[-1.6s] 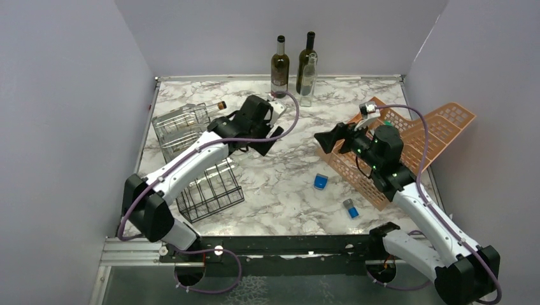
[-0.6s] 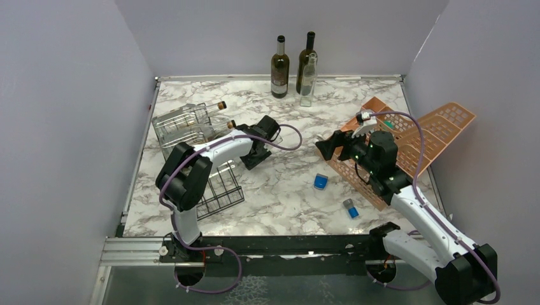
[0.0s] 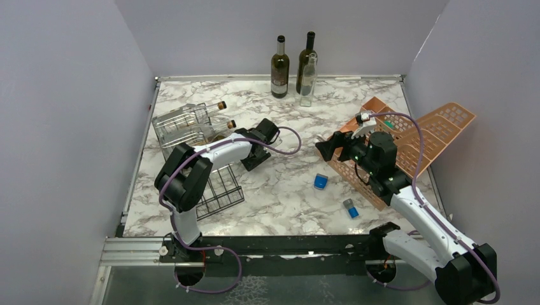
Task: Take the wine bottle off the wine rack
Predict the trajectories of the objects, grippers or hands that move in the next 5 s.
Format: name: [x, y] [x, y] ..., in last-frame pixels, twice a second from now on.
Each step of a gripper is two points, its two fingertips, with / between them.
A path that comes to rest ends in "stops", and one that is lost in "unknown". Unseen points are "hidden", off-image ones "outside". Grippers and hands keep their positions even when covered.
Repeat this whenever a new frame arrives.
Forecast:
clear glass bottle: hidden hidden [254, 147] [257, 146] [260, 145] stops
robot's left gripper: [238, 154]/[245, 165] [240, 154]/[244, 162] [247, 147]/[252, 154] [258, 135]/[263, 142] [267, 128]/[273, 135] [271, 115]/[279, 119] [262, 112]/[271, 114] [257, 112]/[266, 113] [250, 108]/[259, 109] [253, 110]/[262, 112] [255, 111]/[264, 113]
robot's right gripper: [317, 143]/[338, 139] [317, 143]/[337, 139] [317, 143]/[337, 139] [317, 143]/[338, 139] [311, 148]/[329, 141] [286, 152]/[298, 138] [255, 143]/[273, 129] [251, 134]/[270, 121] [245, 131]/[266, 116] [245, 134]/[264, 117] [245, 134]/[258, 122]

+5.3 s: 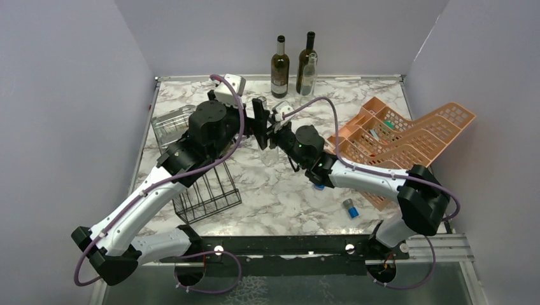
clear glass bottle: [267, 136] [278, 104] [279, 96] [279, 87] stops
robot's left gripper: [241, 104]/[268, 110] [219, 102]/[250, 110] [207, 111]/[238, 116] [207, 111]/[238, 115] [208, 111]/[239, 116] [210, 114]/[240, 120] [223, 123]/[251, 129] [224, 129]/[252, 134] [221, 134]/[249, 139] stops
robot's right gripper: [252, 126]/[267, 116] [268, 96]/[283, 90] [269, 75]/[283, 71] [269, 77]/[283, 74] [267, 77]/[289, 72] [273, 91]/[295, 86] [262, 118]/[279, 115] [251, 141]/[262, 148] [241, 142]/[249, 150] [231, 138]/[236, 148] [229, 137]/[233, 146]

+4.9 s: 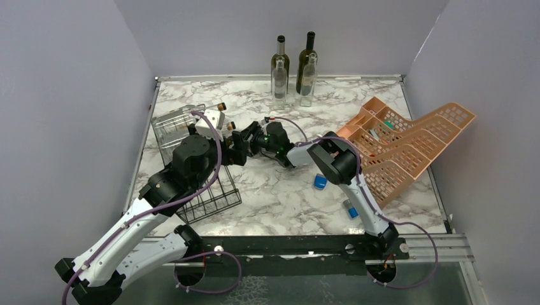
green labelled wine bottle: hidden hidden [217, 147] [234, 143] [255, 136] [276, 126] [301, 106] [318, 94] [313, 95] stops
robot's right gripper: [229, 138]/[233, 147] [229, 137]/[232, 143] [234, 137]/[236, 142] [252, 132]/[254, 137] [276, 126]/[277, 131] [297, 113]/[300, 117] [314, 88]/[320, 89] [324, 67]/[332, 66] [312, 78]/[319, 76] [309, 79]/[316, 77] [303, 78]/[321, 73]

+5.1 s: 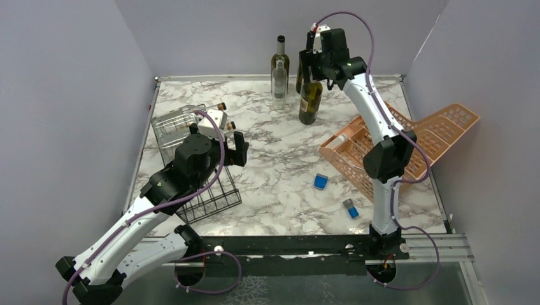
clear square glass bottle: hidden hidden hidden hidden hidden hidden hidden hidden [207, 137] [214, 137] [227, 140]
robot's right gripper: [303, 76]/[323, 71] [310, 84]/[330, 80] [269, 138]/[282, 134] [244, 160]/[255, 160] [232, 151]/[241, 155] [221, 135]/[227, 143] [216, 123]/[220, 133] [214, 124]/[217, 131] [218, 125]/[220, 130] [225, 127]/[227, 131] [240, 130]/[242, 134]

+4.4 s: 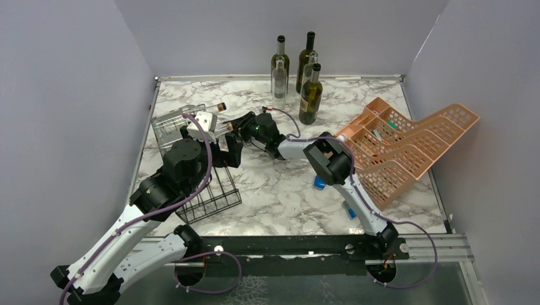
clear square glass bottle: [211, 136] [225, 139] [238, 142] [251, 143] [261, 141] [271, 139] [278, 134] [281, 120] [282, 107] [280, 103] [281, 103]
robot's right gripper: [223, 126]/[225, 131] [236, 129]/[238, 134] [253, 134]/[255, 138] [268, 134]/[270, 139] [275, 137]/[278, 141] [284, 131]/[289, 134] [288, 118]/[294, 116] [281, 97]/[288, 95] [275, 91]/[282, 88] [272, 87]/[281, 84] [266, 89]/[287, 82]

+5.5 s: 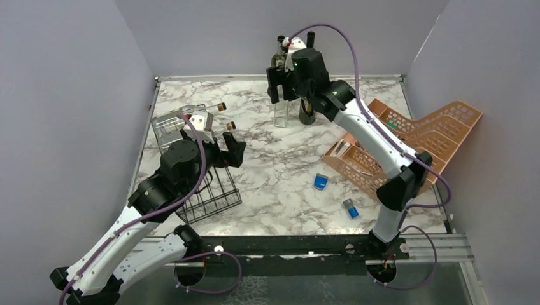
robot's left gripper: [217, 138]/[244, 142] [213, 136]/[240, 141] [211, 139]/[237, 147] [212, 137]/[239, 147] [209, 134]/[236, 146] [206, 135]/[233, 147] stops
robot's right gripper: [268, 92]/[291, 85] [243, 147]/[259, 145] [231, 138]/[242, 146] [224, 134]/[233, 146] [218, 129]/[224, 141] [211, 121]/[215, 133] [209, 126]/[211, 135] [208, 126]/[211, 133] [210, 125]/[212, 133] [215, 126]/[217, 134] [220, 126]/[222, 134]

